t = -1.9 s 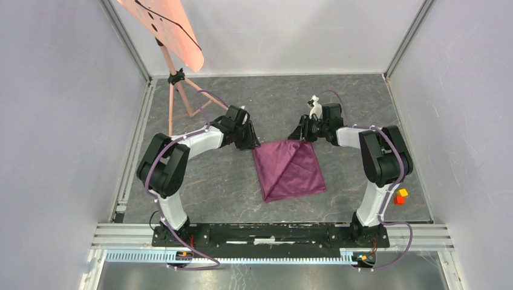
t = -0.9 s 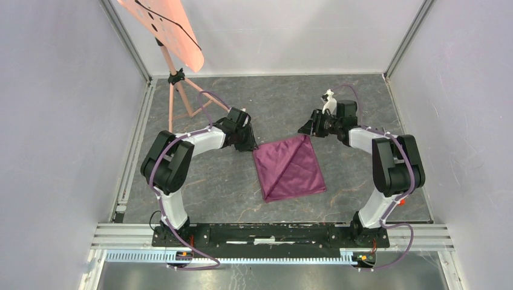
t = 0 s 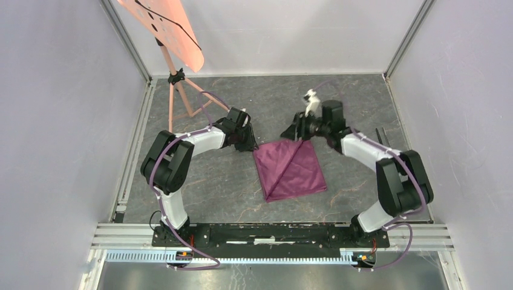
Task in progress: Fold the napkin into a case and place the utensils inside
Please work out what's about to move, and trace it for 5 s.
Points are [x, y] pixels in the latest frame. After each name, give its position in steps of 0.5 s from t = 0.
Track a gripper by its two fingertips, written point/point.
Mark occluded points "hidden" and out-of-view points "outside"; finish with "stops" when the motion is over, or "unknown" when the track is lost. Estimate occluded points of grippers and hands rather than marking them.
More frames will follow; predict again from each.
purple napkin: [289, 168] [289, 168] [289, 168] [289, 168] [289, 168] [289, 168] [289, 168] [289, 167] [289, 166] [264, 171] [211, 188]
robot's left gripper: [254, 150]/[258, 148] [254, 149]/[258, 148] [255, 149]/[257, 148] [252, 146]/[262, 143] [209, 139]/[224, 137] [202, 157]/[217, 154] [204, 160]/[218, 157] [234, 176]/[247, 166] [259, 169]/[264, 160] [251, 164]/[251, 164] [190, 162]/[190, 162]
robot's right gripper: [281, 136]/[287, 134] [263, 185]/[267, 182] [266, 199]/[270, 197] [262, 190]/[269, 185] [261, 192]/[267, 188] [264, 196]/[270, 191] [268, 192]/[268, 192] [270, 191]/[270, 191] [272, 190]/[272, 190] [268, 193]/[268, 193] [202, 207]/[202, 207]

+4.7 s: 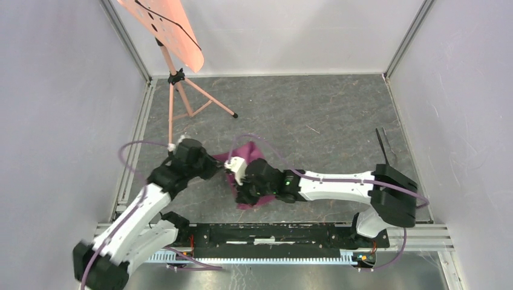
purple napkin: [248, 175] [197, 193] [231, 183] [244, 174] [227, 156] [195, 182] [222, 186] [248, 189] [248, 190] [252, 187] [262, 183]
robot's left gripper: [223, 163]/[223, 163] [208, 164]/[208, 164] [254, 159]/[254, 159] [261, 149]/[261, 149] [203, 142]/[203, 142] [199, 146]/[199, 146] [267, 161]/[267, 161] [266, 147]/[280, 150] [237, 171]/[254, 174] [233, 171]/[251, 174] [232, 171]/[249, 167]
robot's right gripper: [236, 200]/[236, 200] [231, 197]/[231, 197] [268, 188]/[268, 188] [274, 182]/[274, 182] [220, 189]/[220, 189] [214, 192]/[214, 192] [270, 196]/[270, 196] [277, 203]/[281, 199] [272, 205]/[281, 199] [277, 202]/[280, 201] [296, 181]/[304, 177]

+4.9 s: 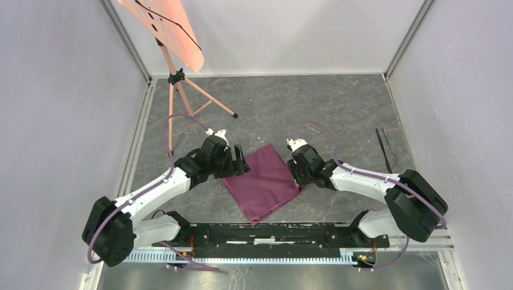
purple napkin: [262, 183] [261, 183] [262, 183] [264, 182] [266, 173] [268, 159] stops
robot's left gripper: [232, 172]/[249, 169] [231, 171]/[247, 165] [230, 172]/[246, 167] [228, 173]/[244, 169] [227, 175]/[243, 171] [232, 160]/[248, 155] [236, 157]/[252, 151] [232, 156]/[249, 151] [207, 151]/[226, 146] [194, 162]/[212, 154] [194, 162]/[212, 155]
robot's right gripper: [295, 180]/[302, 176] [298, 189]/[304, 186] [301, 189]/[307, 186] [304, 187]/[308, 185] [302, 171]/[304, 171] [308, 153]/[316, 150] [302, 151]/[308, 149] [310, 161]/[319, 157] [270, 183]/[280, 170] [266, 197]/[272, 188] [268, 196]/[271, 190]

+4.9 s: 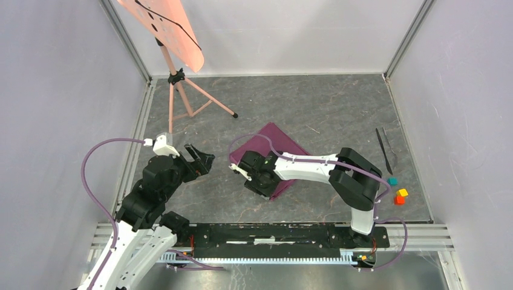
robot's left gripper: [194, 162]/[212, 155] [197, 164]/[216, 156] [224, 178]/[238, 164] [233, 177]/[244, 163] [238, 171]/[243, 165] [238, 161]/[238, 161] [247, 150]/[247, 150] [253, 149]/[253, 149] stops
robot's right gripper: [267, 197]/[271, 190] [268, 192]/[268, 192] [266, 196]/[266, 196] [266, 195]/[266, 195] [266, 192]/[266, 192] [264, 191]/[264, 191] [270, 188]/[270, 188] [277, 184]/[277, 184] [279, 184]/[279, 183] [276, 180]/[282, 175] [275, 170]/[277, 168]

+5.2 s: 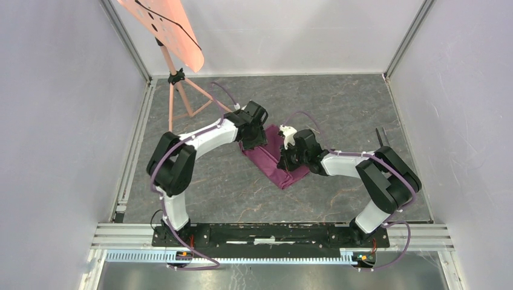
robot's left gripper: [254, 148]/[265, 145] [242, 146]/[245, 145] [250, 143]/[251, 142] [257, 141]/[257, 141] [257, 143]/[260, 141] [255, 144]/[261, 142] [251, 142]/[258, 140] [245, 141]/[255, 138] [249, 142]/[258, 139] stops
robot's right gripper: [278, 165]/[278, 165] [280, 163]/[280, 163] [279, 163]/[279, 163] [279, 166]/[283, 164] [285, 147]/[295, 143] [279, 133]/[284, 131] [277, 130]/[279, 129] [283, 138]/[292, 134] [288, 171]/[293, 168] [287, 174]/[289, 174] [290, 178]/[290, 178]

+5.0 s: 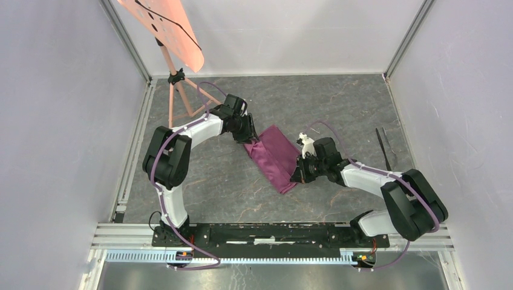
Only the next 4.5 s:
robot's left gripper: [252, 142]/[259, 141] [252, 143]/[261, 141] [250, 140]/[259, 140] [251, 141]/[256, 141] [251, 141]/[256, 141] [251, 141]/[255, 141] [249, 140]/[255, 141] [249, 139]/[254, 139] [246, 137]/[249, 138] [248, 133]/[254, 133]
robot's right gripper: [290, 179]/[290, 179] [292, 175]/[295, 174] [288, 177]/[291, 176] [287, 181]/[290, 180] [286, 183]/[287, 183] [289, 179]/[289, 179] [293, 175]/[293, 175] [294, 175]/[294, 175] [293, 172]/[293, 172] [292, 166]/[296, 164]

